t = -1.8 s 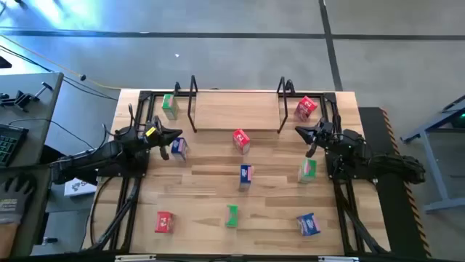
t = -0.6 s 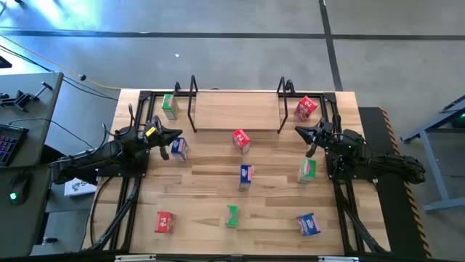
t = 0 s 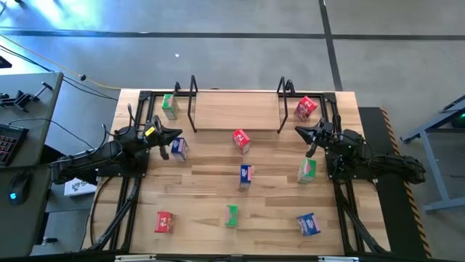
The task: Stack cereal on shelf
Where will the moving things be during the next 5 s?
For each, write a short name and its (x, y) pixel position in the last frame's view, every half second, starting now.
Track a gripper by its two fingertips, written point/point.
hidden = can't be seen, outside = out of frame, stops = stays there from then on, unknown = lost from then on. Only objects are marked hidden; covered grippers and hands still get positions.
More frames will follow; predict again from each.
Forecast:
robot's left gripper: (182, 131)/(182, 131) (179, 126)/(179, 126) (172, 120)/(172, 120) (176, 124)/(176, 124) (184, 131)/(184, 132) (195, 138)/(195, 142) (203, 144)/(204, 149) (190, 143)/(195, 151) (183, 149)/(190, 156) (175, 149)/(185, 157) (171, 141)/(183, 147)

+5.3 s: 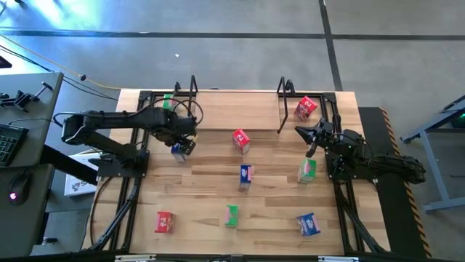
blue cereal box: (179, 149) (179, 149) (179, 150) (187, 154) (199, 134) (211, 115) (211, 90) stops
robot's left gripper: (172, 141)/(184, 148) (173, 141)/(184, 148) (175, 143)/(183, 149) (185, 144)/(189, 151) (202, 126)/(204, 134) (212, 105)/(211, 113) (212, 79)/(213, 86) (212, 81)/(212, 88) (214, 85)/(213, 92) (215, 83)/(214, 91) (214, 80)/(214, 89)

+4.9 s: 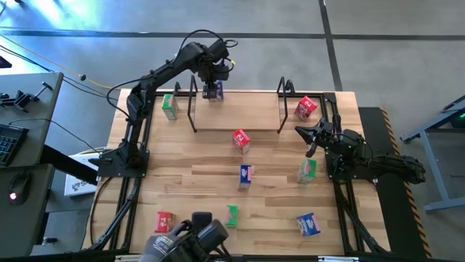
robot's left gripper: (214, 80)/(214, 90) (215, 83)/(215, 91) (219, 105)/(219, 106) (214, 103)/(214, 104) (211, 97)/(211, 98) (209, 95)/(210, 96) (213, 94)/(213, 95) (235, 102)/(235, 103) (228, 127)/(228, 128) (219, 130)/(219, 130) (219, 126)/(219, 126)
robot's right gripper: (295, 128)/(295, 128) (295, 128)/(295, 128) (295, 128)/(295, 128) (295, 128)/(295, 128) (295, 128)/(295, 128) (295, 128)/(295, 128) (295, 128)/(295, 128) (295, 128)/(295, 128) (295, 128)/(295, 128) (296, 127)/(296, 127) (306, 115)/(306, 115)

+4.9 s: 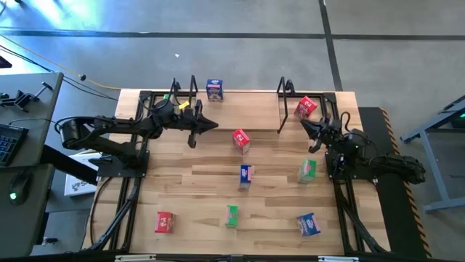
robot's right gripper: (301, 119)/(301, 119) (307, 104)/(310, 102) (295, 104)/(306, 98) (298, 102)/(310, 96) (302, 103)/(313, 98) (303, 108)/(314, 103) (303, 110)/(314, 105) (304, 117)/(315, 112) (306, 117)/(312, 113) (305, 108)/(313, 106) (304, 106)/(317, 107)

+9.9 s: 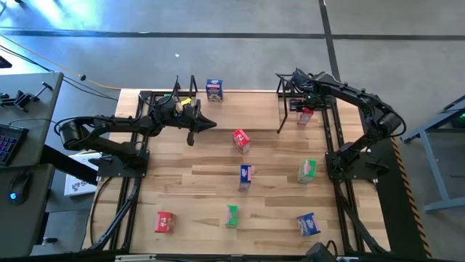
red cereal box: (306, 112) (307, 111) (306, 100) (306, 88) (285, 95) (264, 101) (243, 108) stops
robot's left gripper: (217, 125)/(217, 125) (217, 125)/(217, 125) (217, 125)/(217, 125) (217, 125)/(217, 125) (217, 124)/(217, 125) (217, 124)/(217, 125) (217, 124)/(217, 125) (217, 124)/(217, 125) (217, 125)/(217, 125) (226, 130)/(226, 130) (244, 128)/(244, 128)
robot's right gripper: (302, 111)/(313, 111) (305, 110)/(311, 110) (311, 107)/(317, 107) (308, 87)/(314, 86) (252, 100)/(255, 95) (242, 115)/(244, 110) (245, 108)/(248, 102) (244, 110)/(249, 100) (259, 105)/(259, 105) (258, 122)/(258, 122) (264, 130)/(264, 130)

